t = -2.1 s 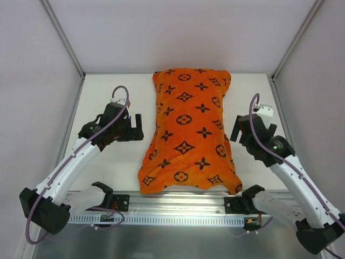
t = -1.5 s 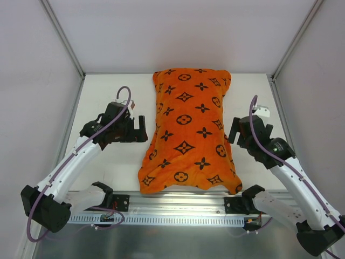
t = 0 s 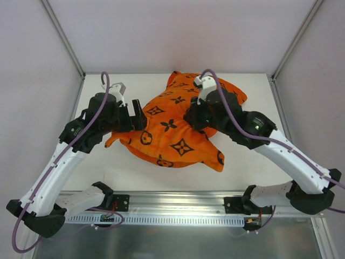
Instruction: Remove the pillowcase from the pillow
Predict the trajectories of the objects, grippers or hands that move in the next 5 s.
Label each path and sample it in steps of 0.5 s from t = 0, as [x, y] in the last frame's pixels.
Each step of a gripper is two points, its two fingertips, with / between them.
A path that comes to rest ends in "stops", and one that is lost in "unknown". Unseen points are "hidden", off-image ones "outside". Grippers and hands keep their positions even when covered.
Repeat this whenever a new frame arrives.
orange patterned pillowcase: [181, 121] [181, 107] [173, 112] [170, 114] [169, 112] [165, 109] [161, 111] [160, 112] [158, 112] [153, 113] [153, 114]
robot's left gripper: [129, 123]/[149, 121] [119, 126]/[139, 126] [127, 137]/[146, 136] [149, 169]/[169, 173] [154, 167]/[155, 167] [131, 139]/[132, 139] [129, 144]/[129, 144] [127, 143]/[127, 143] [118, 134]/[119, 133] [113, 132]/[114, 132] [113, 134]/[114, 133]
robot's right gripper: [185, 116]/[185, 116] [170, 110]/[170, 110] [171, 108]/[188, 108] [215, 118]/[231, 125] [219, 126]/[235, 133] [222, 121]/[236, 131] [232, 104]/[239, 118] [220, 102]/[221, 102] [244, 89]/[244, 89] [226, 105]/[231, 120] [220, 102]/[220, 118]

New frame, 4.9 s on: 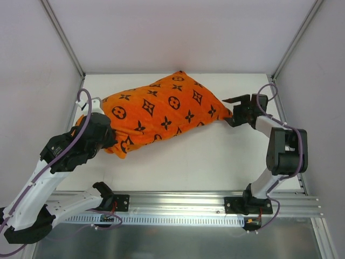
orange patterned pillowcase: [153, 113] [155, 115] [165, 124] [168, 138] [177, 128] [180, 124] [181, 118] [181, 112] [181, 109] [185, 112] [193, 128]
robot's left gripper: [113, 133]/[114, 133] [112, 135]/[113, 135] [104, 125]/[105, 125] [84, 125]/[85, 124] [117, 99]/[118, 99] [122, 96]/[122, 96] [112, 99]/[132, 94] [131, 119]/[149, 116] [133, 109]/[151, 106] [163, 109]/[164, 109] [179, 121]/[193, 123]
robot's right gripper: [223, 101]/[224, 117] [213, 107]/[213, 107] [243, 94]/[243, 95] [269, 121]/[270, 121] [255, 108]/[255, 108] [254, 103]/[258, 106] [248, 96]/[266, 107] [230, 113]/[250, 120] [230, 118]/[249, 125] [232, 122]/[252, 129] [229, 123]/[248, 129]

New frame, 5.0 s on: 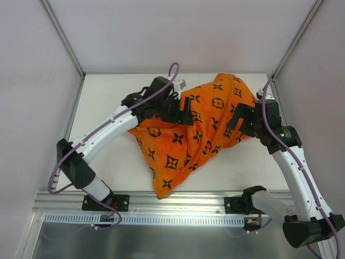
orange patterned pillowcase: [193, 128] [196, 128] [198, 128] [198, 128] [195, 128] [197, 128] [200, 128] stops
robot's left gripper: [179, 121]/[193, 123] [154, 132]/[168, 129] [157, 137]/[157, 137] [136, 133]/[137, 133] [136, 115]/[141, 113] [151, 122]/[172, 124] [136, 129]/[137, 129] [134, 142]/[135, 141] [146, 143]/[147, 142] stops
robot's right gripper: [229, 123]/[248, 129] [188, 124]/[207, 118] [183, 122]/[187, 120] [205, 112]/[205, 112] [199, 122]/[199, 122] [197, 121]/[197, 121] [206, 119]/[206, 119] [206, 123]/[206, 123] [174, 118]/[192, 115] [147, 140]/[164, 132] [158, 137]/[164, 135]

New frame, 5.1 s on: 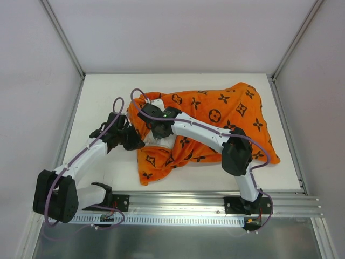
orange patterned pillowcase: [202, 128] [206, 125] [212, 123] [219, 122] [222, 122] [222, 118] [222, 120] [221, 122] [221, 122] [222, 123] [222, 125]
white pillow: [198, 127] [202, 124] [207, 122] [214, 121] [217, 119] [218, 116] [217, 118] [216, 120] [216, 121] [216, 122] [216, 126]
robot's left gripper: [145, 146]/[145, 146] [148, 142]/[148, 141] [152, 139]/[152, 139] [156, 134]/[156, 133] [145, 134]/[158, 129] [154, 137]/[170, 131] [161, 129]/[178, 121] [171, 137]/[173, 135] [170, 142]/[171, 142] [168, 148]/[168, 148] [165, 144]/[166, 143]
robot's right gripper: [161, 135]/[162, 135] [170, 123]/[171, 123] [182, 118]/[182, 118] [196, 114]/[196, 114] [197, 106]/[198, 106] [194, 101]/[194, 101] [192, 101]/[192, 101] [191, 102]/[191, 103] [190, 106]/[190, 107] [195, 103]/[195, 104] [205, 105]/[205, 105]

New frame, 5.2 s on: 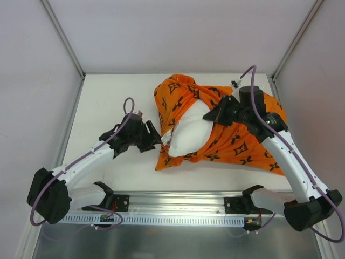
orange patterned pillowcase: [222, 126] [229, 139] [229, 139] [230, 140] [234, 140] [235, 149] [224, 146] [220, 145] [220, 146] [226, 148] [215, 146]
white pillow: [216, 127] [223, 141] [223, 141] [220, 143] [222, 144] [217, 149] [205, 142] [200, 141] [200, 141] [198, 139] [185, 130]
robot's left gripper: [155, 146]/[164, 141] [157, 124]/[175, 123] [174, 132]/[177, 133] [166, 119]/[166, 119] [168, 111]/[169, 110] [131, 91]/[146, 83] [140, 129]/[156, 123] [139, 132]/[155, 126] [148, 135]/[164, 129] [154, 130]/[155, 130] [138, 107]/[138, 107]
robot's right gripper: [205, 117]/[205, 117] [202, 133]/[202, 133] [202, 136]/[202, 136] [208, 145]/[209, 145] [212, 152]/[212, 152] [199, 147]/[199, 147] [178, 127]/[178, 127] [174, 119]/[189, 117] [179, 125]/[190, 122] [212, 125]/[212, 125] [226, 118]/[226, 118]

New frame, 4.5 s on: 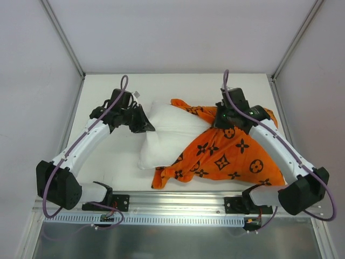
orange patterned pillowcase: [226, 148] [215, 146] [204, 145] [199, 143] [197, 143] [195, 145] [192, 147] [188, 146] [188, 144] [194, 127] [197, 123]
white pillow: [198, 139] [184, 129] [175, 133] [172, 133] [172, 135] [167, 134] [161, 133] [157, 133] [157, 132] [159, 123] [153, 119]
robot's left gripper: [153, 129]/[153, 128] [138, 107]/[138, 106] [128, 114]/[129, 114] [126, 117]/[126, 116] [127, 119]/[127, 118] [118, 119]/[118, 118] [115, 114]/[115, 114] [111, 116]/[111, 115] [112, 116]/[112, 115] [108, 109]/[108, 108] [107, 105]/[107, 104]
robot's right gripper: [214, 125]/[214, 125] [226, 116]/[226, 116] [196, 121]/[212, 121] [187, 92]/[206, 90] [165, 108]/[174, 108] [205, 111]/[205, 111] [195, 93]/[213, 95] [221, 145]/[240, 147] [224, 159]/[224, 159] [249, 127]/[249, 127] [267, 114]/[267, 114]

